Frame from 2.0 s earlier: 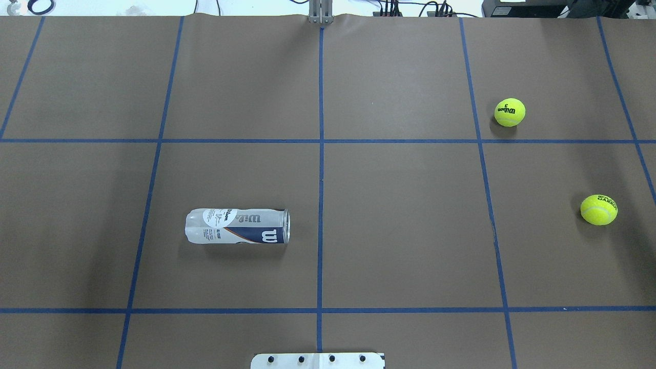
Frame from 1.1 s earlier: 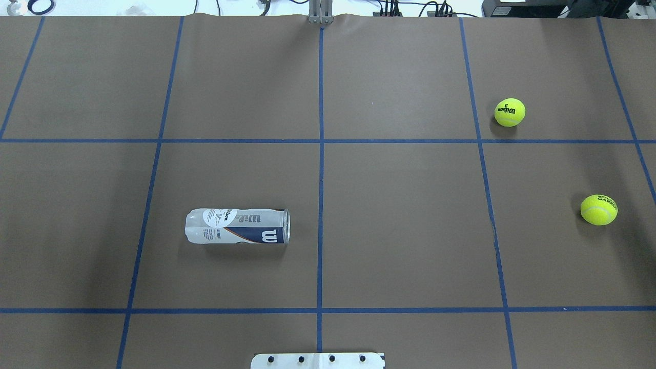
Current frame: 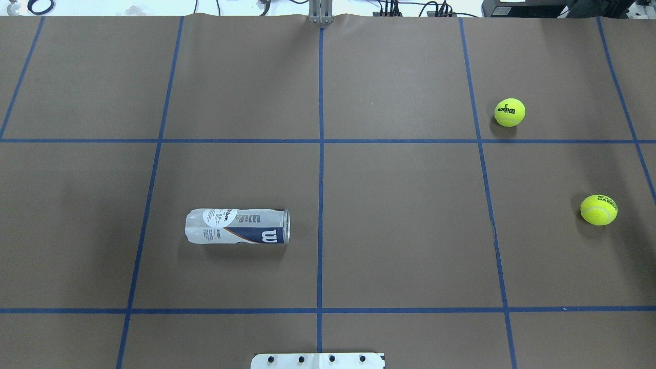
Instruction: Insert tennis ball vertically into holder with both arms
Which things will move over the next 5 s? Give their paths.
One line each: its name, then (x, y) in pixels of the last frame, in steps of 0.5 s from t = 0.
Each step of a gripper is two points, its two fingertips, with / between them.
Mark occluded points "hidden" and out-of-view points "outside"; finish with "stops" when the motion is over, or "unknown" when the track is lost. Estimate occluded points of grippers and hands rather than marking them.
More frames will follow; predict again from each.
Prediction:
robot's left gripper: outside outside/(21, 67) (114, 31)/(131, 67) (197, 91)/(207, 130) (244, 143)/(250, 184) (275, 183)/(276, 224) (282, 191)/(282, 231) (285, 194)/(285, 233) (287, 186)/(286, 227) (278, 190)/(279, 231) (279, 194)/(283, 234)

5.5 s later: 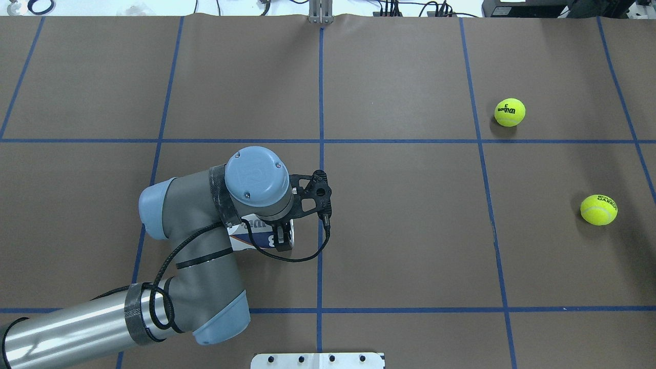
tennis ball can: (243, 233) (243, 233) (243, 233) (243, 233) (246, 227) (257, 209) (292, 175) (313, 144) (314, 126) (313, 133) (314, 147)
robot's left gripper: (280, 198)/(285, 237) (280, 210)/(284, 249) (280, 214)/(284, 251) (282, 215)/(286, 250) (285, 213)/(288, 246) (293, 187)/(299, 222) (327, 138)/(339, 176) (344, 101)/(359, 139) (321, 82)/(339, 116) (317, 92)/(334, 124) (315, 113)/(332, 143)

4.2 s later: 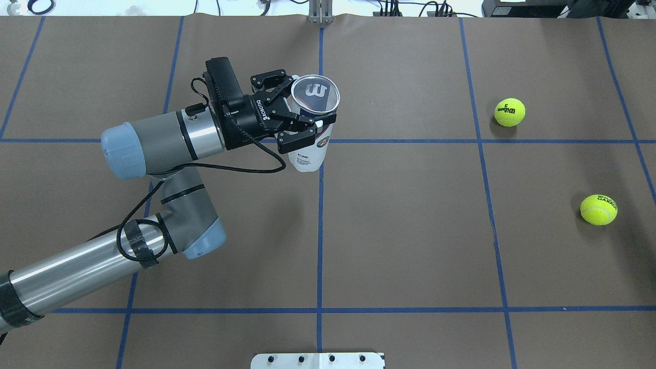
tennis ball can: (312, 124) (313, 138) (315, 152) (315, 157) (316, 162) stops
robot's left gripper: (318, 83)/(335, 115) (317, 99)/(335, 130) (316, 114)/(333, 144) (316, 119)/(333, 149) (321, 129)/(337, 158) stops
robot's right gripper: outside outside outside outside outside outside outside (629, 169)/outside (596, 194)/(637, 194) (587, 204)/(626, 202) (584, 213)/(617, 210)

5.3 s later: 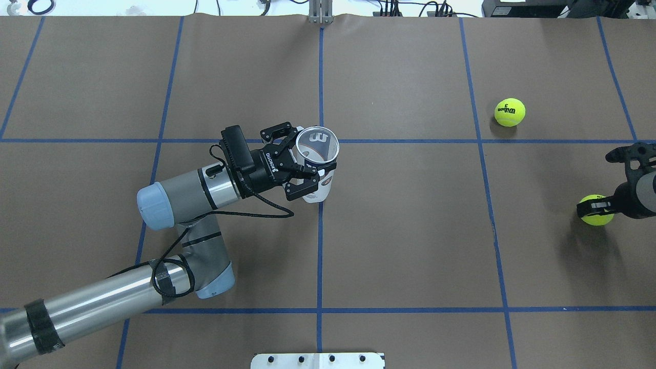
Roland Garros tennis ball: (597, 210) (549, 161) (501, 112) (408, 86) (334, 93) (308, 111) (315, 134) (317, 146) stops
robot's right gripper: (580, 213)/(608, 210) (565, 172)/(591, 174) (501, 106)/(531, 113) (389, 84)/(423, 96) (306, 87)/(341, 102) (289, 109)/(324, 122) (295, 114)/(332, 127) (290, 118)/(340, 134) (300, 117)/(350, 132) (382, 82)/(431, 83) (466, 43)/(510, 36)

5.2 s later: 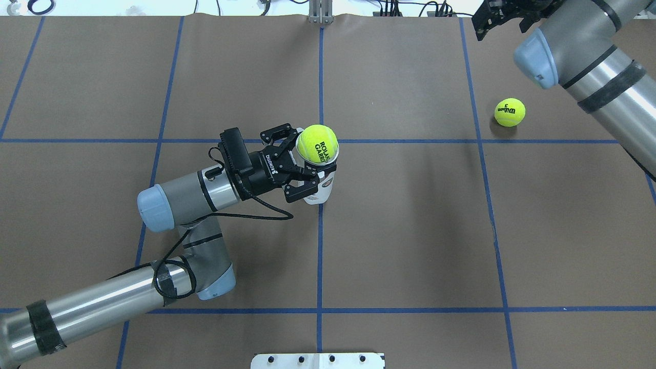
Wilson tennis ball: (509, 112) (509, 112) (509, 112) (509, 112) (505, 102) (479, 89) (445, 77) (407, 83) (379, 94) (353, 106) (322, 115)
robot's right gripper: (479, 40)/(519, 32) (507, 68)/(541, 58) (499, 107)/(531, 97) (497, 123)/(528, 113) (496, 114)/(518, 108) (469, 90)/(494, 89) (428, 84)/(457, 87) (383, 87)/(417, 95) (357, 97)/(393, 106) (332, 111)/(369, 121) (300, 120)/(338, 129)

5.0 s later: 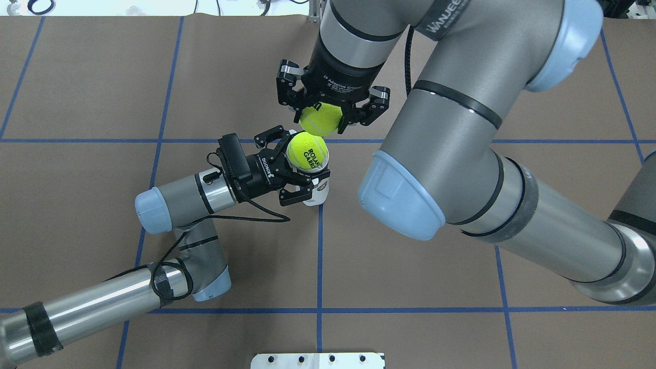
Roland Garros tennis ball: (306, 151) (306, 152) (307, 155) (308, 159) hidden hidden hidden hidden (317, 191) stops
Wilson tennis ball: (321, 116) (307, 123) (305, 135) (306, 145) (308, 149) (309, 150) (309, 150) (309, 153) (310, 168) stops
robot's right gripper: (299, 120)/(337, 129) (286, 127)/(323, 134) (289, 143)/(323, 148) (287, 151)/(321, 155) (282, 150)/(325, 155) (277, 148)/(328, 154) (289, 140)/(320, 143) (311, 141)/(311, 141) (314, 145)/(314, 145) (308, 132)/(322, 134) (341, 84)/(389, 89)

